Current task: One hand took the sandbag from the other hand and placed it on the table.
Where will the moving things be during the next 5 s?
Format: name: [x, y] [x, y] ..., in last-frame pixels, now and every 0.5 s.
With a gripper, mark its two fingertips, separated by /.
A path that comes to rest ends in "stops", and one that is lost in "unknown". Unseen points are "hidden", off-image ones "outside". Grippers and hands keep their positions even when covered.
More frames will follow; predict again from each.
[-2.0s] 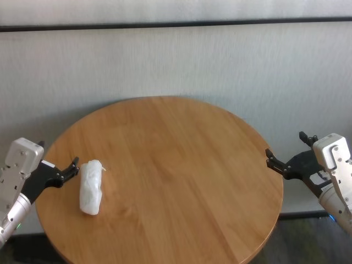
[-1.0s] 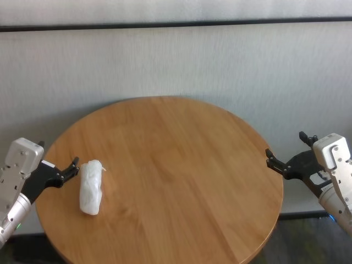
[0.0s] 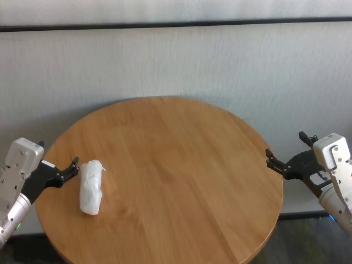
robot's left gripper: [42, 137]/[74, 152] [42, 139]/[74, 153] [51, 155]/[84, 164] [65, 166]/[98, 174] [65, 175]/[98, 183] [66, 179]/[98, 187] [68, 180]/[100, 187] [68, 181]/[100, 188] [68, 183]/[99, 190] stops

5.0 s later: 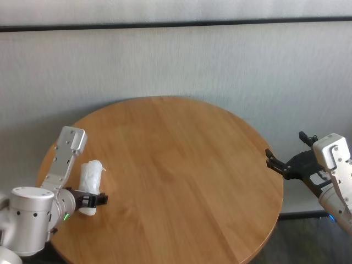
white sandbag: [90, 187] [89, 187] [88, 187] [87, 186] [88, 186] [89, 186] [91, 185] [100, 176] [121, 155] [149, 139] [171, 135]
robot's left gripper: [69, 185]/[100, 191] [69, 185]/[100, 190] [70, 185]/[98, 190] [74, 186]/[94, 190] [75, 186]/[93, 190] [76, 186]/[92, 189] [79, 185]/[94, 188] [89, 174]/[103, 178] [111, 154]/[125, 159] [137, 141]/[151, 148] [157, 137]/[171, 146]

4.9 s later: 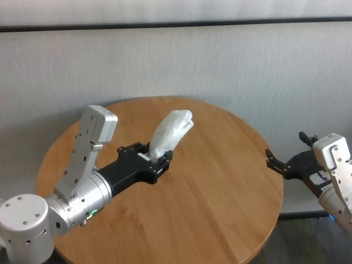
white sandbag: [169, 136] [177, 133] [185, 133] stops
robot's left gripper: [152, 138]/[166, 146] [164, 135]/[178, 144] [170, 134]/[183, 143] stops
robot's right gripper: [266, 151]/[296, 135] [266, 151]/[296, 135] [266, 151]/[296, 135] [261, 146]/[292, 131] [258, 130]/[285, 122] [247, 115]/[262, 119] [221, 110]/[230, 119] [204, 114]/[212, 124] [192, 116]/[201, 126] [182, 117]/[192, 128] [178, 119]/[188, 130]

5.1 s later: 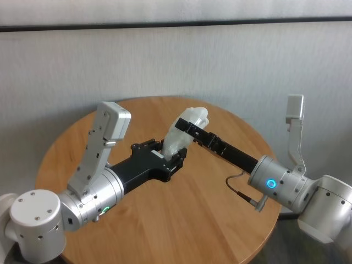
white sandbag: [184, 133] [184, 133] [184, 134] [184, 134] [184, 134] [185, 134] [186, 133] [194, 131] [207, 130] [234, 133] [250, 148]
robot's left gripper: [170, 135]/[184, 144] [170, 135]/[184, 144] [170, 135]/[184, 144] [170, 135]/[184, 144] [170, 135]/[184, 144] [170, 135]/[184, 144] [168, 134]/[185, 145] [164, 131]/[189, 147] [148, 126]/[179, 142] [111, 120]/[144, 129] [81, 122]/[116, 126]
robot's right gripper: [178, 119]/[188, 130] [178, 119]/[187, 129] [180, 120]/[186, 127] [180, 120]/[186, 127] [181, 120]/[186, 127] [181, 120]/[186, 126] [181, 119]/[186, 126] [186, 117]/[193, 123] [207, 113]/[214, 118] [234, 116]/[244, 120] [241, 134]/[252, 136]

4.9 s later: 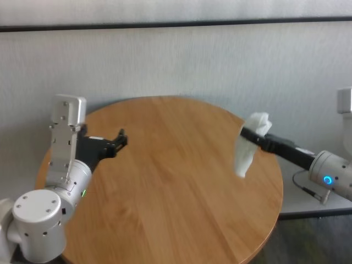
white sandbag: [250, 144] [251, 162] [249, 166] [244, 163] [238, 163] [223, 161] [208, 161] [204, 170] [201, 177] stops
robot's left gripper: [85, 121]/[120, 126] [77, 123]/[112, 127] [79, 122]/[114, 127] [80, 122]/[115, 127] [80, 122]/[115, 127] [80, 122]/[115, 127] [78, 123]/[113, 127] [68, 123]/[104, 126] [70, 118]/[106, 121] [80, 120]/[116, 124] [81, 121]/[117, 125]
robot's right gripper: [241, 130]/[252, 132] [239, 150]/[251, 150] [236, 154]/[249, 153] [230, 151]/[243, 149] [228, 151]/[243, 149] [226, 151]/[246, 149] [221, 146]/[243, 143] [198, 133]/[220, 127] [168, 130]/[190, 122] [158, 131]/[180, 122] [158, 131]/[180, 122]

